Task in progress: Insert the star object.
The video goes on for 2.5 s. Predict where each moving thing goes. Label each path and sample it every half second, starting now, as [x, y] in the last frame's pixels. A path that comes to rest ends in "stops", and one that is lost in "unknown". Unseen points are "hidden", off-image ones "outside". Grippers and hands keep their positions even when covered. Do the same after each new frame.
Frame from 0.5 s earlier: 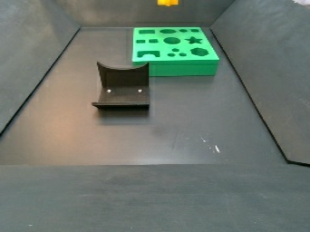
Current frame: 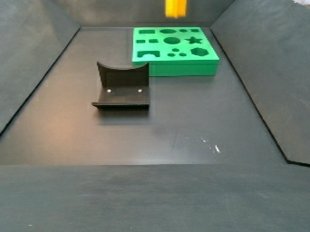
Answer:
yellow star peg: [176, 8] [187, 15] [195, 20] stops

